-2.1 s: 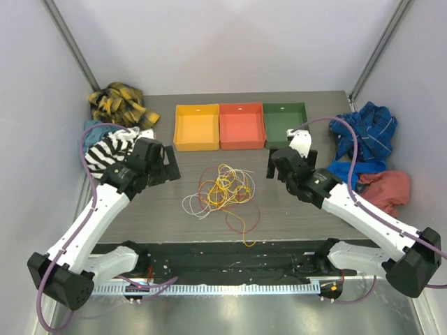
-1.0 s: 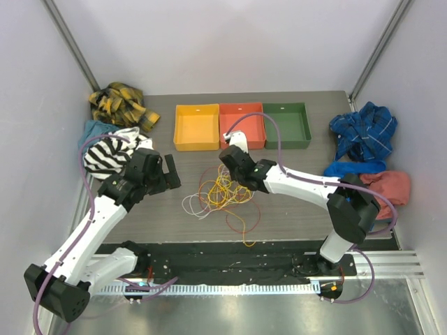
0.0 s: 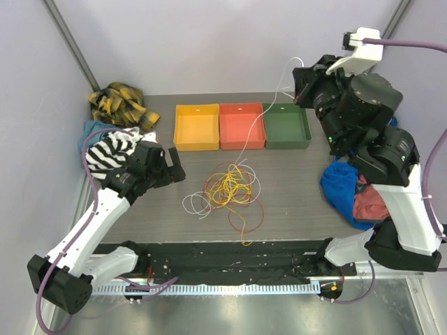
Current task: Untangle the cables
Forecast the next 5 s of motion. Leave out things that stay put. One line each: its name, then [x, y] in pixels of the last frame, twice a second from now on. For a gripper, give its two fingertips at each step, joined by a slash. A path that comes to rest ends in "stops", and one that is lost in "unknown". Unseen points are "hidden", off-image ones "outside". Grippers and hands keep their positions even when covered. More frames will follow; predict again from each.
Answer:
white cable: [262, 120] [259, 121] [257, 121] [254, 115] [243, 101] [227, 79] [242, 122] [220, 116] [207, 108] [209, 105] [210, 103]
robot's left gripper: [160, 180]/[184, 173] [197, 162]/[219, 161] [228, 160]/[249, 169] [239, 152]/[239, 152] [231, 92]/[232, 92] [199, 36]/[199, 36] [228, 83]/[228, 83] [199, 81]/[200, 81] [192, 70]/[192, 70] [197, 54]/[198, 54] [185, 53]/[185, 53]
robot's right gripper: [298, 69]/[298, 70] [286, 72]/[287, 72] [279, 85]/[279, 85] [295, 91]/[295, 91] [289, 99]/[290, 99] [273, 106]/[274, 106] [264, 121]/[264, 121] [242, 118]/[243, 118] [228, 125]/[246, 124] [252, 119]/[269, 119] [266, 128]/[283, 128]

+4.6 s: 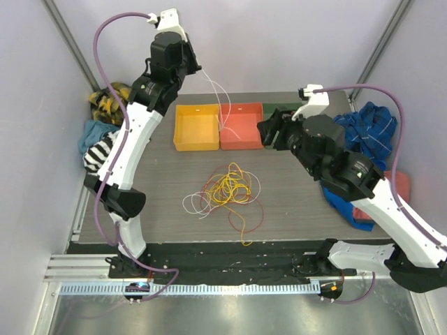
white cable: [219, 107] [207, 102] [201, 103] [201, 117] [198, 126] [198, 126] [198, 125] [198, 125] [198, 124] [198, 123] [202, 123]
robot's left gripper: [193, 54]/[193, 54] [186, 51]/[186, 50] [189, 55]/[189, 55] [186, 81]/[199, 78] [184, 99]/[203, 95] [190, 148]/[211, 147] [176, 176]/[197, 173] [178, 180]/[198, 177] [188, 181]/[207, 178] [206, 173]/[223, 171] [195, 177]/[213, 174]
robot's right gripper: [259, 123]/[276, 123] [265, 129]/[282, 129] [259, 132]/[277, 131] [259, 137]/[276, 135] [259, 138]/[276, 137] [257, 169]/[270, 168] [231, 169]/[241, 167] [238, 162]/[247, 161] [249, 166]/[249, 166] [265, 151]/[280, 152] [239, 171]/[254, 169]

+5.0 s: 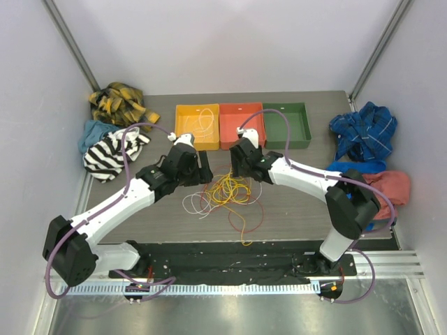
thick yellow cable: [230, 187] [245, 167] [262, 153] [267, 168] [259, 168] [261, 165] [260, 151] [264, 140] [279, 146] [318, 147] [344, 154]
thin yellow cable: [227, 188] [234, 190] [242, 193] [250, 200] [250, 200] [249, 199] [234, 186] [219, 172] [227, 175] stops
thin yellow cable: [231, 211] [236, 210] [241, 210] [246, 215] [246, 215] [244, 214] [223, 186] [196, 158] [194, 172] [185, 170] [184, 166]
white cable: [216, 197] [221, 195] [228, 194] [234, 200] [235, 200] [236, 201] [230, 197] [218, 191] [215, 189] stops
red cable: [233, 198] [238, 199] [243, 201] [247, 209] [247, 209] [249, 208] [237, 198] [222, 186] [225, 186] stops
robot's left gripper: [194, 177]/[212, 175] [192, 181]/[210, 179] [195, 178]/[213, 176] [212, 170]/[231, 168] [234, 182]/[251, 187] [236, 182]/[251, 190] [223, 161]/[224, 162] [166, 133]/[166, 133] [174, 175]/[174, 175] [151, 165]/[151, 164] [148, 167]/[149, 167]
robot's right gripper: [237, 170]/[252, 168] [246, 166]/[246, 166] [280, 123]/[281, 123] [283, 139]/[284, 139] [266, 139]/[266, 139] [269, 135]/[269, 135] [281, 128]/[281, 128] [304, 106]/[305, 106] [294, 122]/[295, 122] [360, 108]/[360, 108] [365, 107]/[365, 108]

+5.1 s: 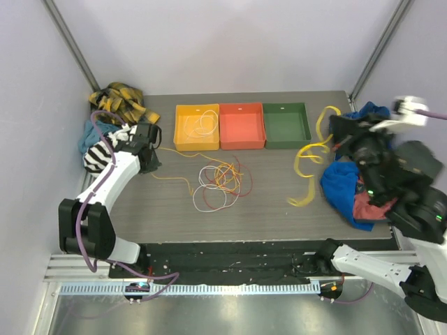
thick yellow cable: [312, 155] [273, 138] [247, 119] [245, 111] [244, 112] [246, 128] stops
thin yellow cable: [227, 177] [225, 175] [224, 174] [224, 173] [224, 173] [224, 173] [223, 174] [219, 176] [217, 177] stops
thin yellow cable: [184, 167] [188, 170] [190, 171] [191, 172] [191, 172] [191, 172] [192, 155] [189, 149] [186, 147] stops
red cable: [226, 184] [226, 184] [226, 184] [226, 184] [226, 184] [226, 184] [226, 184] [222, 185] [218, 186] stops
robot's left gripper: [150, 170]/[150, 170] [158, 176]/[158, 176] [165, 180]/[166, 180] [169, 183]/[169, 182] [170, 183]/[171, 183] [170, 181]/[171, 181] [173, 142]/[174, 142] [168, 134]/[168, 134] [169, 136]/[169, 136] [168, 136]/[168, 136] [166, 138]/[166, 138]
robot's right gripper: [332, 115]/[332, 115] [275, 104]/[276, 104] [249, 79]/[249, 79] [249, 63]/[249, 63] [250, 73]/[251, 73] [241, 107]/[261, 109] [240, 152]/[259, 152] [227, 165]/[244, 163] [207, 172]/[223, 169] [197, 172]/[213, 170] [202, 168]/[203, 169]

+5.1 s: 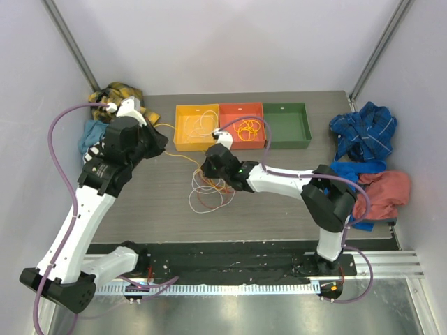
thin yellow cable: [217, 179] [241, 173] [281, 137] [313, 112] [277, 138] [281, 142] [248, 111] [262, 114] [252, 118] [248, 126] [248, 126]
thin yellow cable: [182, 147] [184, 150] [186, 155] [196, 173] [200, 170] stops
red cable: [217, 186] [225, 184] stops
robot's left gripper: [166, 138]/[166, 138] [161, 139]/[161, 138] [157, 142]/[157, 142] [160, 168]/[167, 166] [155, 175]/[179, 168] [155, 176]/[179, 167] [162, 181]/[185, 173] [165, 183]/[187, 175] [166, 184]/[188, 176] [166, 183]/[188, 175] [163, 179]/[185, 170]
robot's right gripper: [204, 167]/[205, 167] [257, 134]/[257, 134] [310, 81]/[310, 81] [317, 83]/[318, 83] [286, 106]/[286, 106] [257, 64]/[257, 64] [258, 39]/[258, 39] [253, 38]/[253, 38] [237, 69]/[237, 69] [229, 93]/[246, 95] [242, 102]/[266, 107]

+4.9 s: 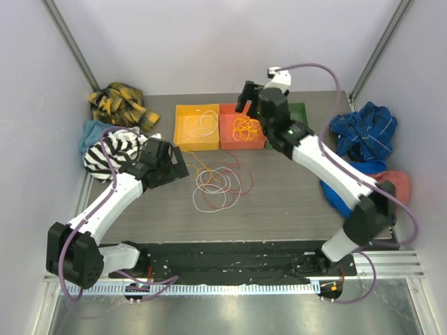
thin yellow cable: [200, 170] [200, 170] [199, 170] [197, 169] [208, 160] [220, 138] [230, 112] [230, 102] [237, 111] [239, 120] [236, 122]
robot's left gripper: [163, 181]/[186, 173] [163, 178]/[184, 167] [168, 168]/[179, 157] [168, 157]/[168, 156] [205, 121]/[205, 121] [239, 90]/[240, 90] [244, 57]/[245, 57] [243, 45]/[244, 45] [252, 62]/[253, 62] [256, 68]/[256, 68] [209, 93]/[211, 92]
robot's right gripper: [240, 98]/[264, 103] [249, 170]/[268, 171] [253, 159]/[273, 160] [257, 157]/[276, 158] [250, 152]/[271, 151] [267, 151]/[287, 152] [276, 153]/[297, 154] [241, 166]/[260, 165] [217, 156]/[236, 153] [212, 142]/[213, 142] [237, 114]/[237, 114]

